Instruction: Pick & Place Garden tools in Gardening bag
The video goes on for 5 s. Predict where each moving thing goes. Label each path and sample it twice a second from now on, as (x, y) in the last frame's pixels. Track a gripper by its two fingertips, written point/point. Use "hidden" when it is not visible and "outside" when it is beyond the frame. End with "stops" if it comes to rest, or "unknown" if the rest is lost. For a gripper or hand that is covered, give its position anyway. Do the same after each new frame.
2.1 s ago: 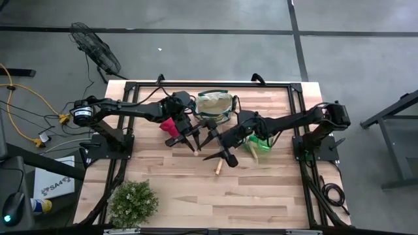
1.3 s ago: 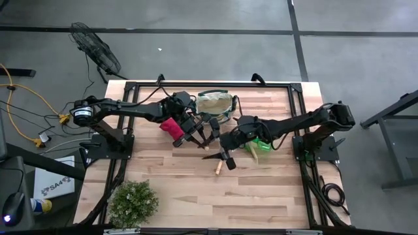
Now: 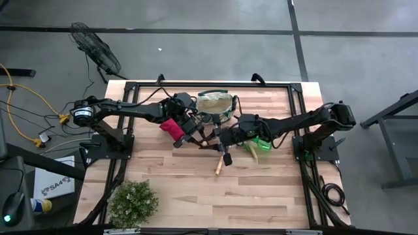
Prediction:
narrow trowel with wooden handle: (204, 142) (207, 133) (212, 122) (215, 116) (217, 114) (218, 114) (219, 112) (219, 110) stops
robot's left gripper: (209, 145)/(206, 148) (214, 137)/(210, 143) (207, 129)/(204, 135) (196, 128)/(193, 135) (194, 131)/(191, 138) (189, 128)/(187, 135) stops
robot's right gripper: (200, 149)/(199, 146) (200, 135)/(200, 133) (207, 119)/(208, 117) (211, 113)/(212, 111) (212, 111)/(214, 109) (213, 110)/(215, 108) (214, 108)/(215, 106) (213, 106)/(215, 104) (213, 105)/(214, 103) (214, 104)/(215, 102) (211, 107)/(212, 105)

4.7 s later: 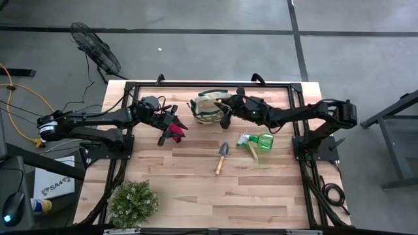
robot's right gripper: (214, 103)/(215, 101) (211, 106)/(212, 104) (214, 105)/(216, 102) (215, 104)/(217, 102) (214, 105)/(220, 96) (221, 117)/(225, 106) (221, 146)/(219, 135) (221, 159)/(217, 149) (223, 164)/(218, 155) (222, 165)/(217, 157) (222, 165)/(217, 159)

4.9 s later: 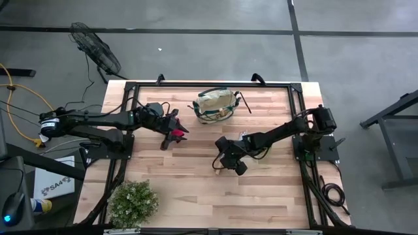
wide trowel with wooden handle: (221, 158) (222, 158) (221, 158) (217, 157) (211, 152) (205, 148) (204, 144) (204, 140) (204, 136) (204, 136) (205, 132)
robot's left gripper: (188, 133)/(187, 139) (188, 133)/(187, 139) (188, 133)/(186, 139) (188, 133)/(186, 140) (190, 134)/(188, 140) (190, 136)/(186, 143) (191, 131)/(188, 139) (200, 133)/(197, 141) (197, 135)/(193, 143) (197, 136)/(195, 140) (200, 129)/(199, 132)
robot's right gripper: (222, 166)/(217, 158) (223, 164)/(219, 160) (222, 165)/(219, 161) (219, 164)/(218, 162) (207, 161)/(207, 159) (201, 150)/(200, 147) (199, 139)/(198, 136) (198, 138)/(198, 135) (198, 137)/(198, 135) (198, 137)/(198, 135) (197, 133)/(197, 126)

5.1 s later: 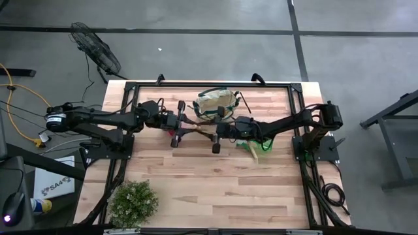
wide trowel with wooden handle: (206, 131) (208, 121) (208, 119) (208, 119) (208, 119) (207, 119) stops
robot's left gripper: (201, 126)/(200, 129) (201, 115)/(201, 119) (201, 113)/(201, 116) (201, 114)/(201, 117) (201, 114)/(201, 117) (201, 113)/(201, 116) (201, 114)/(201, 117) (201, 114)/(201, 119) (199, 112)/(200, 120) (186, 111)/(187, 119) (175, 113)/(177, 120)
robot's right gripper: (197, 132)/(198, 125) (202, 128)/(206, 121) (203, 127)/(208, 120) (197, 132)/(201, 125) (196, 124)/(200, 118) (195, 120)/(200, 115) (196, 118)/(198, 116) (197, 118)/(198, 116) (201, 115)/(203, 113) (201, 115)/(203, 114) (203, 111)/(204, 109)

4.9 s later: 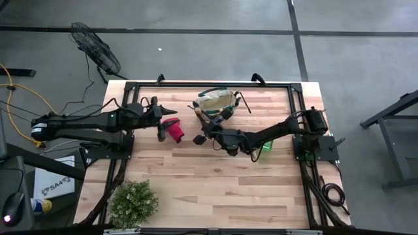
wide trowel with wooden handle: (203, 117) (208, 121) (212, 124) (213, 119) (212, 114) (211, 113) (210, 111) (210, 111) (210, 112) stops
robot's right gripper: (199, 113)/(201, 111) (211, 117)/(213, 115) (207, 124)/(209, 122) (209, 116)/(210, 114) (208, 111)/(210, 109) (208, 111)/(209, 109) (207, 108)/(208, 107) (206, 110)/(208, 107) (206, 108)/(211, 103) (208, 105)/(214, 99) (211, 107)/(211, 107)

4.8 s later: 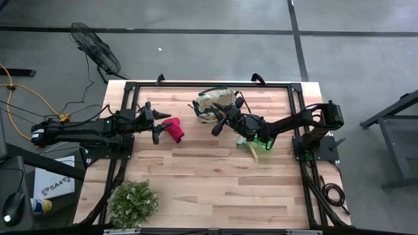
robot's right gripper: (210, 106)/(212, 104) (210, 110)/(210, 110) (215, 103)/(215, 103) (232, 99)/(232, 99) (238, 120)/(240, 117) (243, 137)/(246, 129) (247, 145)/(249, 133) (251, 145)/(254, 133) stops

